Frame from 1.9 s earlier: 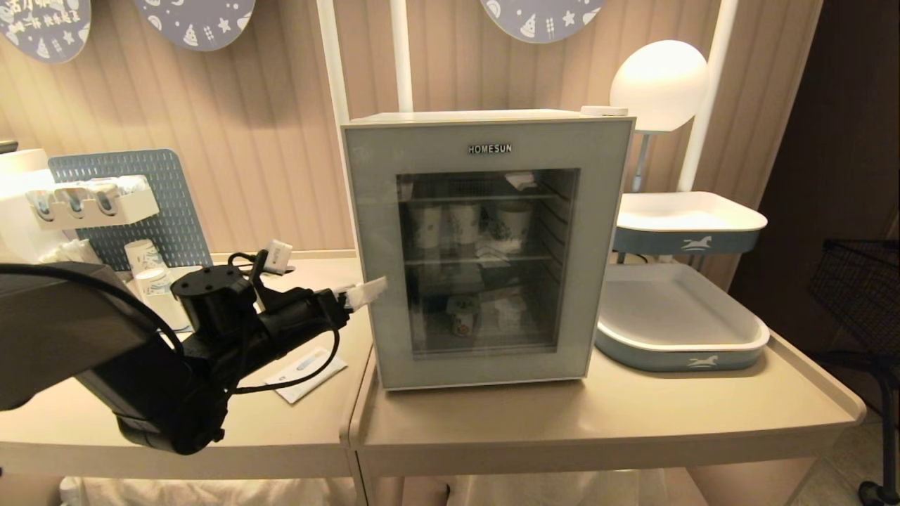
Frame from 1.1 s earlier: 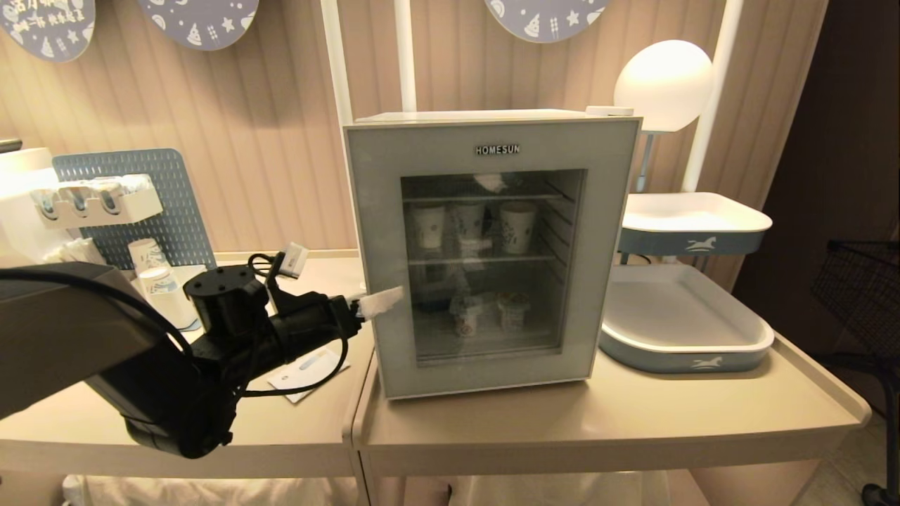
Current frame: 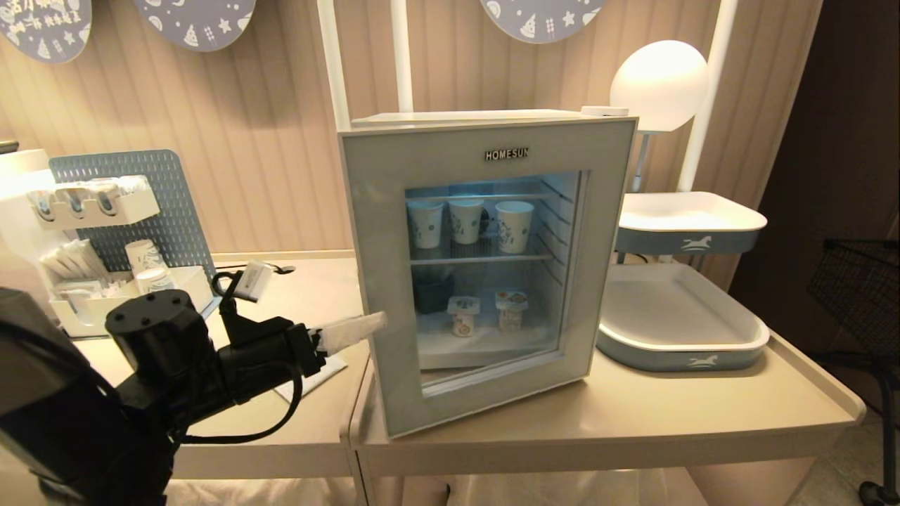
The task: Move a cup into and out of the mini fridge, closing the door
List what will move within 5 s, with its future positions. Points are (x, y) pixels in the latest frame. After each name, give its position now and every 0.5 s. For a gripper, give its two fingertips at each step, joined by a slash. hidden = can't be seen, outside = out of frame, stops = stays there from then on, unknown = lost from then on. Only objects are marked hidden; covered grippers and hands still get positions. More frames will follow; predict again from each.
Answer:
robot's left gripper: (358, 317)/(382, 316) (342, 313)/(367, 305) (330, 295)/(365, 276) (333, 298)/(368, 278) (310, 284)/(340, 259) (319, 275)/(339, 261) (368, 282)/(369, 281) (374, 298)/(375, 298) (363, 301)/(365, 300) (353, 302)/(370, 297) (353, 292)/(379, 285)

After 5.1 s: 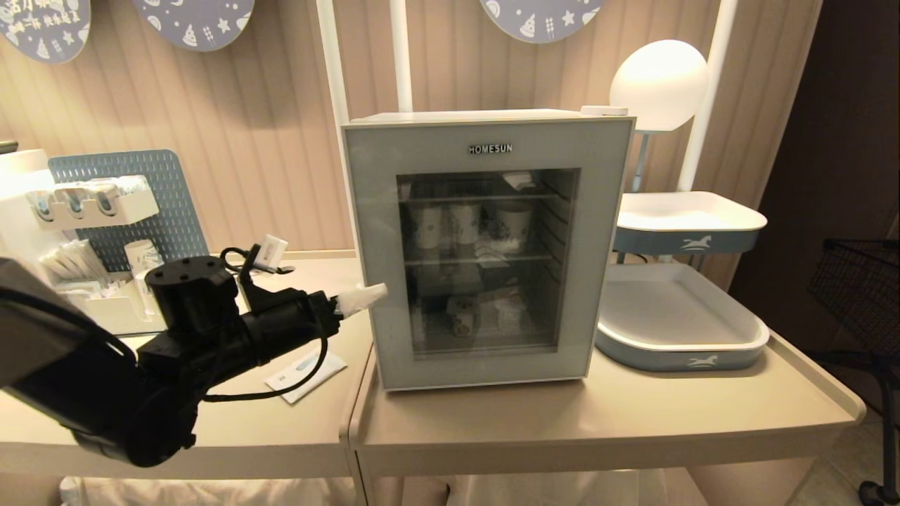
mini fridge glass door: (488, 253) (488, 253) (488, 253) (488, 253) (488, 253) (488, 253) (488, 253) (489, 253) (491, 257) (493, 272) (494, 283)
robot's left gripper: (352, 290)/(380, 285) (356, 291)/(387, 288) (359, 290)/(392, 286) (364, 291)/(397, 288) (373, 298)/(401, 298) (352, 289)/(382, 287) (340, 284)/(376, 280) (372, 287)/(406, 283) (383, 290)/(409, 283) (369, 316)/(385, 316) (342, 325)/(357, 326)

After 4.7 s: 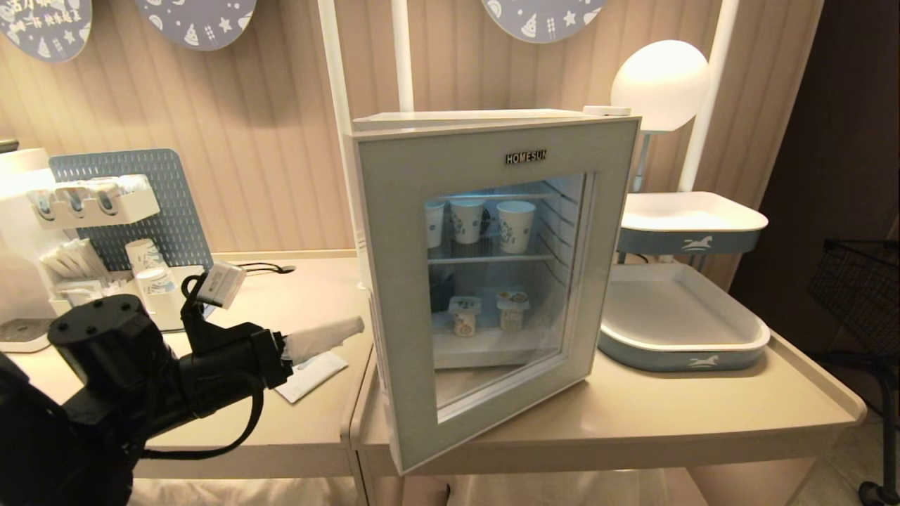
mini fridge glass door: (494, 281) (495, 284) (501, 301) (579, 318) (655, 316) (731, 314) (747, 315) (747, 315) (741, 313) (728, 310) (730, 304)
small yogurt cup with printed lid: (512, 309) (511, 310) (510, 311) (510, 311) (510, 311) (510, 311) (510, 311) (510, 311) (508, 303) (505, 293) (519, 285)
robot's left gripper: (343, 323)/(359, 321) (367, 333)/(369, 333) (418, 376)/(419, 377) (500, 478)/(501, 481) (482, 471)/(484, 474) (302, 278)/(303, 278) outside outside outside stops

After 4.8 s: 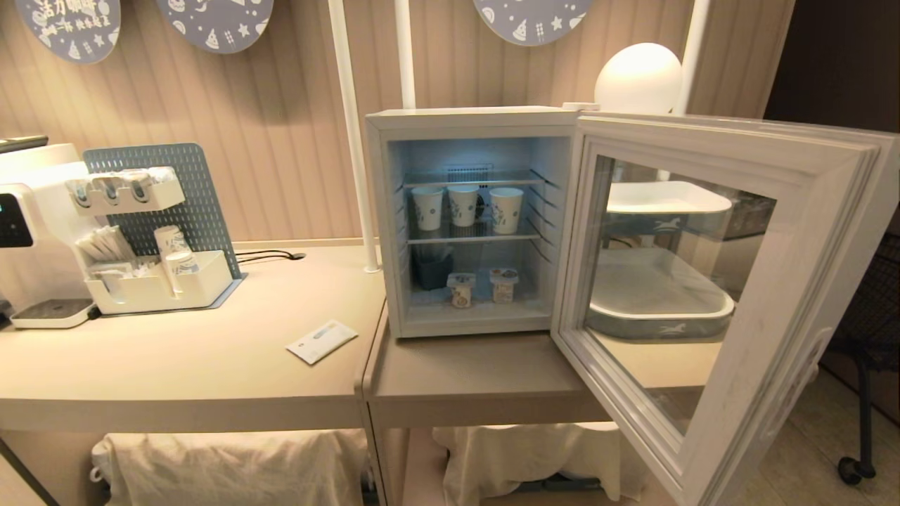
mini fridge glass door: (716, 306) (751, 301) (775, 298) (787, 297) (799, 300) (809, 306) (814, 309) stops
small yogurt cup with printed lid: (503, 285) (543, 284) (572, 286) (592, 289) (610, 300) (625, 318) (631, 326) stops
robot's right gripper: outside outside outside outside outside outside outside (772, 411)/(774, 411) (682, 389)/(685, 389) (637, 349)/(674, 347) (618, 341)/(666, 338)

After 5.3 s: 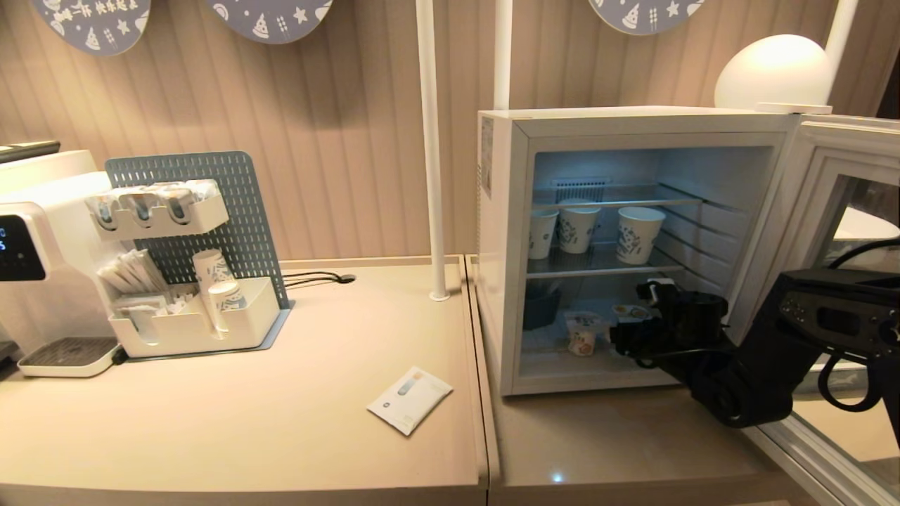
mini fridge glass door: (817, 309) (818, 309) (818, 309) (819, 309) (819, 308) (817, 308) (815, 309) (814, 309) (813, 309) (817, 292) (829, 282)
small yogurt cup with printed lid: (631, 326) (632, 326) (633, 326) (655, 334) (729, 338) (844, 305) hidden hidden hidden hidden hidden
robot's right gripper: (606, 330)/(656, 328) (600, 324)/(650, 322) (611, 329)/(644, 328) (633, 337)/(661, 337) (679, 348)/(713, 347) (849, 268)/(898, 274) outside outside outside stops

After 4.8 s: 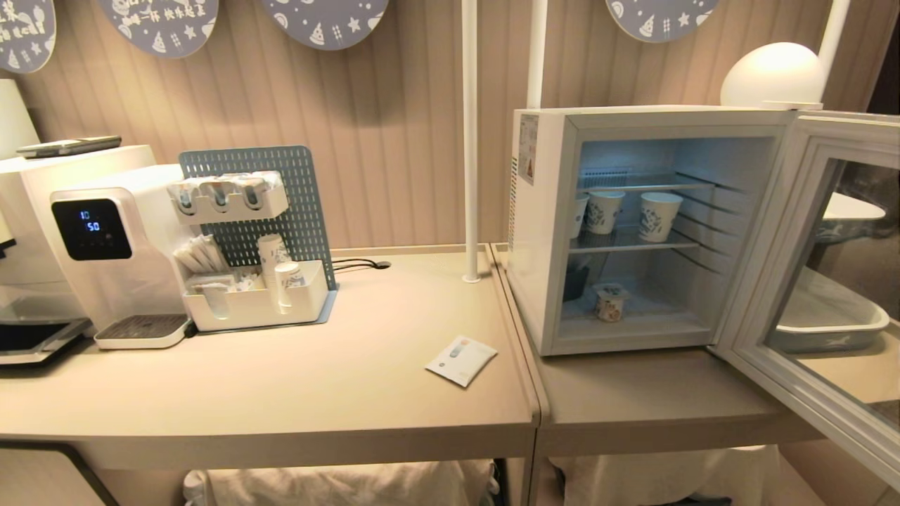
mini fridge glass door: (821, 278) (839, 288) (858, 297) (875, 308) (882, 324) (885, 330) (886, 329) hidden hidden hidden hidden
small yogurt cup with printed lid: hidden hidden hidden hidden hidden (757, 351) (675, 369) (623, 358) (605, 353) stops
robot's right gripper: outside outside outside outside outside (783, 349)/(824, 349) (634, 373)/(663, 370) (594, 353)/(621, 351) (594, 353)/(620, 351) (585, 352)/(629, 349) (583, 352)/(633, 349)

